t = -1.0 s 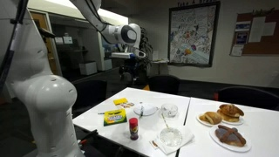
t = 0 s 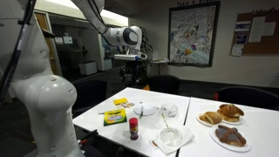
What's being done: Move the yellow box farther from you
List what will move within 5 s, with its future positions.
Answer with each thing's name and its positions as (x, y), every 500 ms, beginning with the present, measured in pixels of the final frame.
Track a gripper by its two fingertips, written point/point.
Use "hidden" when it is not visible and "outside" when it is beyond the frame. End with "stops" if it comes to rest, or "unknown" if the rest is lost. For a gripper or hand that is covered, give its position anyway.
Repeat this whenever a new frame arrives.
gripper: (136, 85)/(124, 83) (146, 87)/(133, 87) (151, 87)/(139, 88) (151, 86)/(139, 88) (150, 85)/(138, 88) (141, 88)/(131, 92) (130, 92)/(122, 97) (131, 96)/(123, 101) (130, 95)/(123, 100) (128, 95)/(121, 100) (124, 97)/(117, 100)

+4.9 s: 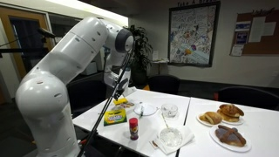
small yellow and white box: (123, 103) (123, 103) (124, 103) (129, 103) (136, 104) (138, 103) (142, 102) (145, 101) (147, 99) (148, 98) (145, 98)
gripper: (124, 96)/(117, 100) (123, 99)/(119, 101) (120, 101)/(120, 101) (124, 101)/(124, 101) (134, 101)/(133, 101) (135, 101)/(135, 101) (139, 100)/(139, 100) (143, 98)/(143, 98) (144, 96)/(144, 96) (146, 95)/(146, 95) (143, 94)/(141, 95)

